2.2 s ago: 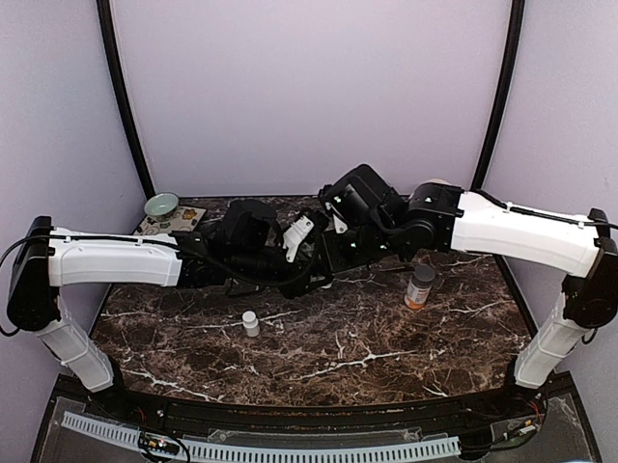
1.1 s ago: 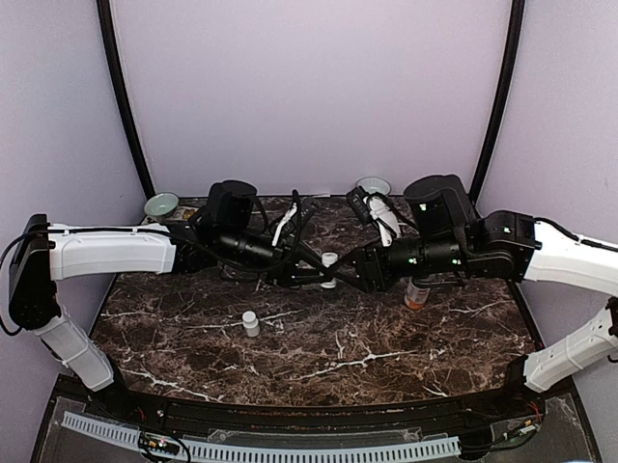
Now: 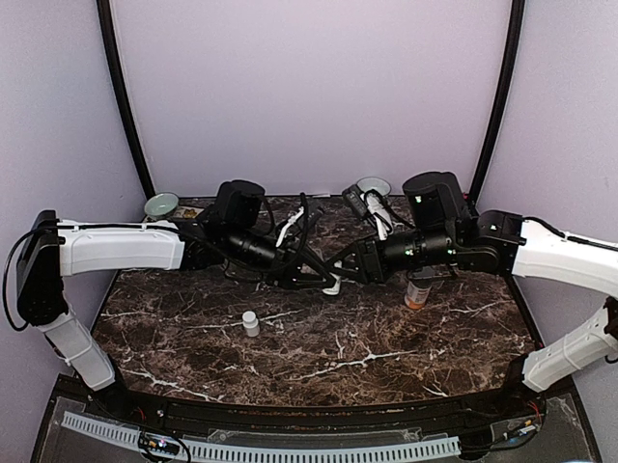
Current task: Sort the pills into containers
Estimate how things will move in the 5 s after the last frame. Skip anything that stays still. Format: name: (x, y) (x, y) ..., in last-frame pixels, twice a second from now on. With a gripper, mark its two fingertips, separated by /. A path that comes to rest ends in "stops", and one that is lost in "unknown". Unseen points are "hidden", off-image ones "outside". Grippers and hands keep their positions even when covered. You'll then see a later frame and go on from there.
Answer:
white pill bottle: (333, 277) (334, 273) (339, 262) (338, 260) (334, 255) (337, 255) (342, 262) stops
robot's left gripper: (333, 278)/(332, 282) (332, 275)/(333, 280) (339, 264)/(346, 271) (338, 260)/(346, 267) (334, 257)/(341, 263) (334, 252)/(340, 259) (341, 264)/(345, 270) (342, 263)/(345, 270) (341, 260)/(345, 266) stops
robot's right gripper: (327, 266)/(335, 261) (326, 263)/(333, 261) (333, 251)/(343, 250) (333, 248)/(343, 247) (334, 249)/(343, 248) (338, 254)/(347, 253) (340, 238)/(348, 237) (335, 243)/(344, 241) stops

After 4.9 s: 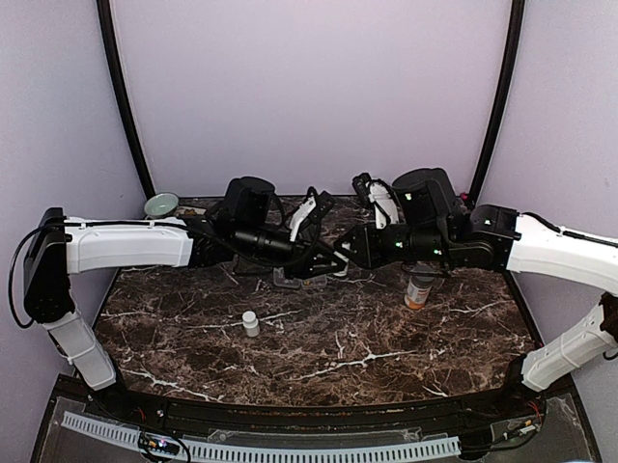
white pill bottle: (343, 259) (342, 258) (341, 259) (342, 259) (342, 256) (341, 256) (341, 256) (340, 254) (339, 249) (339, 244) (339, 244)
robot's left gripper: (340, 259)/(343, 265) (340, 259)/(343, 265) (339, 260)/(342, 266) (339, 257)/(342, 263) (338, 253)/(342, 259) (338, 252)/(341, 258) (337, 255)/(341, 261) (338, 253)/(341, 259) (338, 250)/(341, 256) (337, 243)/(341, 250) (337, 244)/(341, 250)
robot's right gripper: (336, 245)/(345, 243) (334, 244)/(344, 242) (333, 246)/(342, 244) (335, 245)/(344, 243) (334, 244)/(343, 242) (332, 246)/(345, 243) (331, 248)/(347, 244) (331, 247)/(349, 243) (331, 245)/(348, 241) (329, 249)/(345, 244) (344, 229)/(361, 225)

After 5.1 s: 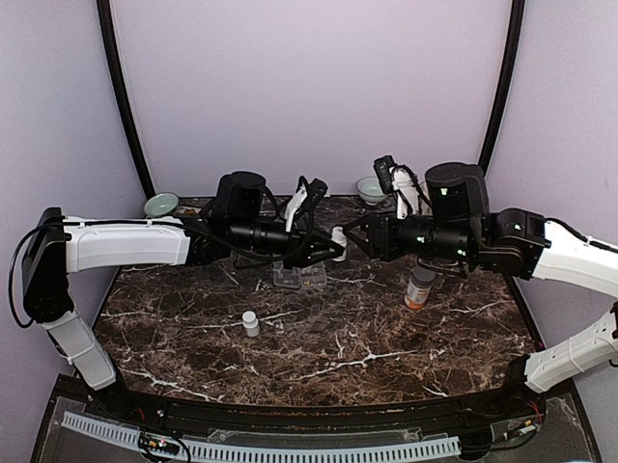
robot's right gripper: (344, 229)/(360, 225) (334, 239)/(349, 235) (333, 237)/(348, 233) (334, 235)/(349, 232) (332, 232)/(346, 229) (333, 230)/(342, 228) (333, 230)/(341, 229) (335, 234)/(343, 232) (330, 234)/(338, 232) stops

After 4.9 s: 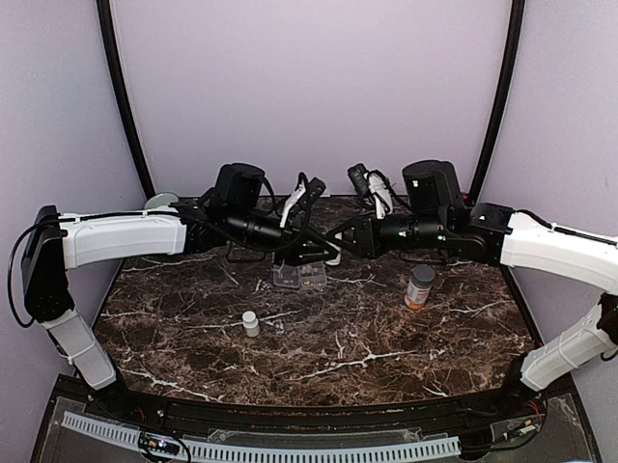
white pill bottle: (335, 249) (338, 238) (339, 232) (337, 225) (337, 203) (340, 201) (341, 203) (343, 205) (344, 207) (344, 208) (347, 215)
robot's left gripper: (334, 248)/(336, 254) (338, 238)/(338, 243) (340, 230)/(338, 234) (339, 233)/(337, 236) (339, 205)/(335, 209) (343, 203)/(342, 209) (345, 205)/(348, 212) (343, 206)/(348, 213) (343, 207)/(348, 214) (343, 207)/(348, 214) (345, 215)/(348, 221)
robot's right gripper: (328, 238)/(334, 235) (331, 229)/(337, 225) (335, 223)/(339, 219) (340, 231)/(344, 227) (352, 256)/(356, 251) (366, 210)/(378, 206) (341, 186)/(362, 185) (327, 189)/(347, 187) (333, 193)/(352, 190) (335, 195)/(347, 193) (339, 202)/(349, 199)

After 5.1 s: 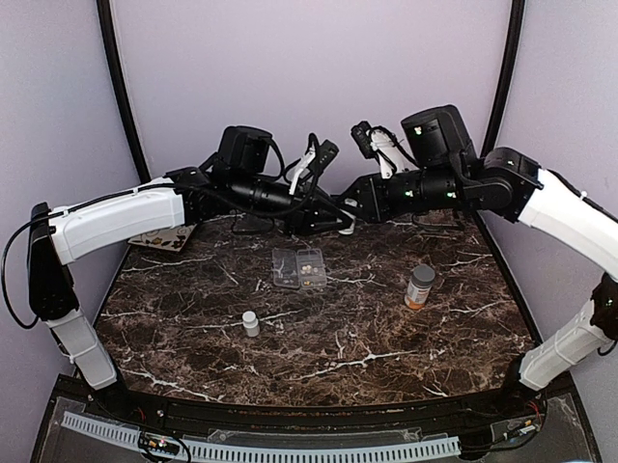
white pill bottle: (348, 216) (348, 214) (340, 203) (349, 207) stops
robot's left gripper: (346, 215)/(348, 221) (347, 213)/(345, 217) (341, 205)/(339, 209) (346, 206)/(346, 211) (351, 207)/(355, 214) (350, 205)/(354, 212) (350, 207)/(355, 214) (350, 207)/(355, 215) (350, 208)/(355, 216) (351, 212)/(353, 218) (348, 208)/(345, 212)
robot's right gripper: (340, 202)/(350, 199) (342, 198)/(349, 194) (350, 213)/(361, 207) (354, 205)/(367, 199) (347, 200)/(363, 196) (345, 196)/(360, 192) (342, 193)/(354, 190) (343, 194)/(354, 191) (343, 194)/(352, 192) (343, 197)/(351, 195) (343, 191)/(347, 188)

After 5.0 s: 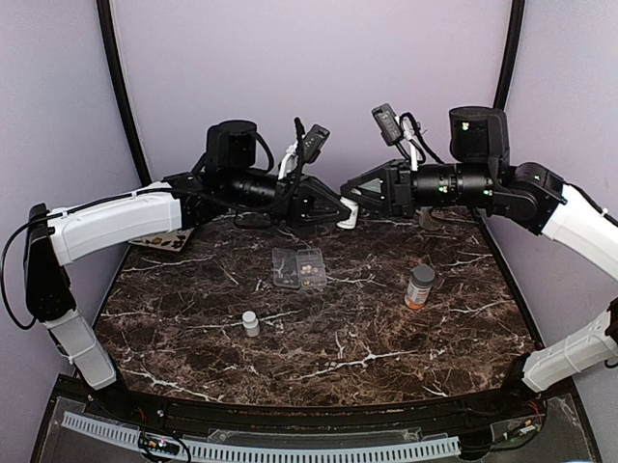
robot's left gripper: (348, 208)/(346, 212) (347, 204)/(343, 207) (345, 217)/(342, 219) (345, 218)/(341, 220) (346, 217)/(342, 219) (352, 214)/(349, 219) (354, 211)/(352, 217) (357, 204)/(358, 211) (356, 212)/(360, 219) (353, 204)/(359, 211) (353, 203)/(359, 210)
robot's right gripper: (343, 192)/(348, 188) (340, 188)/(343, 184) (336, 202)/(339, 198) (336, 211)/(339, 205) (335, 212)/(339, 205) (338, 215)/(346, 207) (340, 217)/(350, 210) (352, 210)/(365, 203) (360, 193)/(376, 189) (356, 194)/(373, 192) (349, 191)/(366, 189)

